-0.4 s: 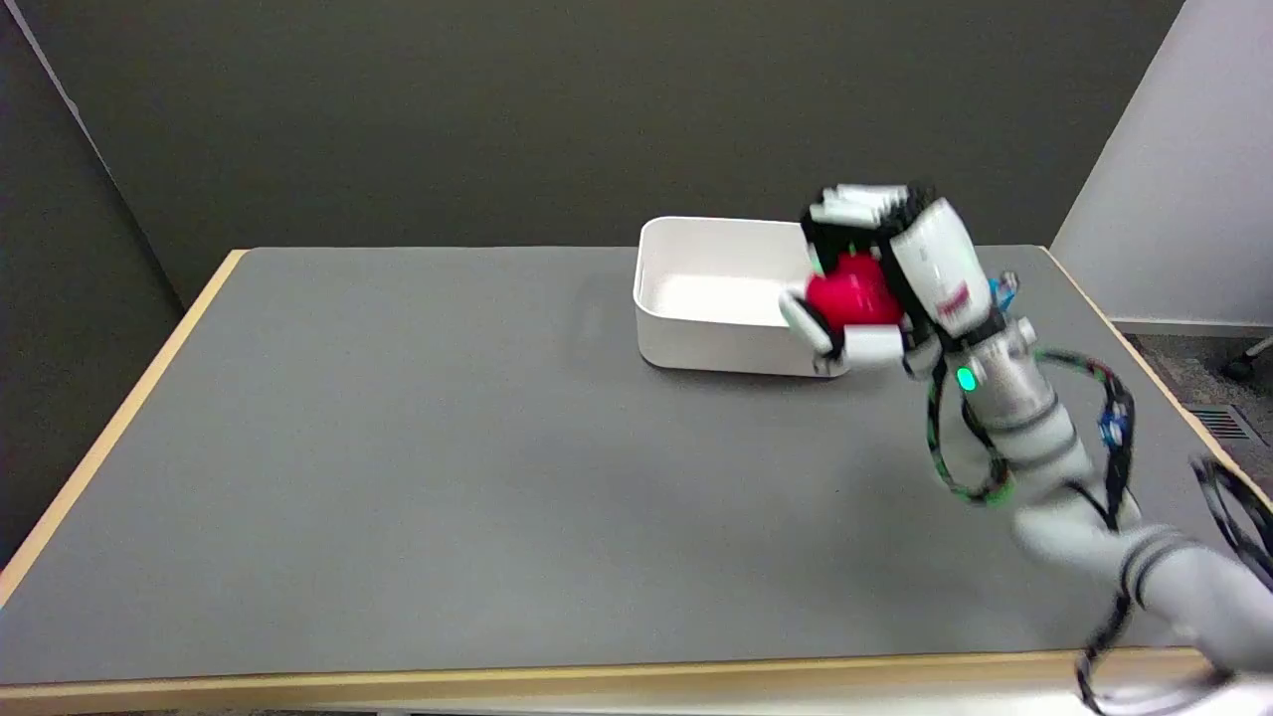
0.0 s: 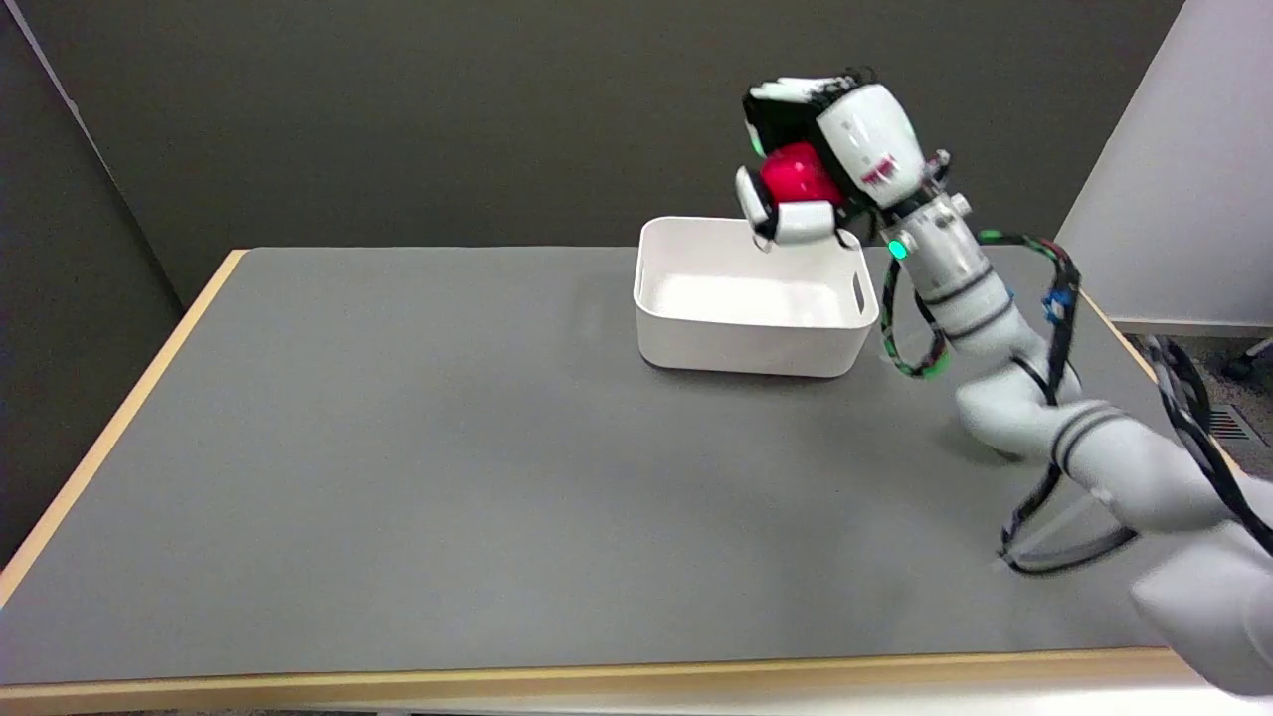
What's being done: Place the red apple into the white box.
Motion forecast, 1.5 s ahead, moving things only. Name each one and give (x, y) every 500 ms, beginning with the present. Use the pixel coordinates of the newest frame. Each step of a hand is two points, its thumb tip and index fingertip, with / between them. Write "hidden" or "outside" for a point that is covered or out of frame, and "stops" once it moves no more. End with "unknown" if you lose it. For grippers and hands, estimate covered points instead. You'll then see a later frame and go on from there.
red apple: (804, 181) (774, 201) (804, 245) (817, 288)
white five-fingered robot hand: (742, 173)/(760, 151) (708, 195)/(724, 165) (746, 235)/(758, 215) (733, 226)/(733, 149)

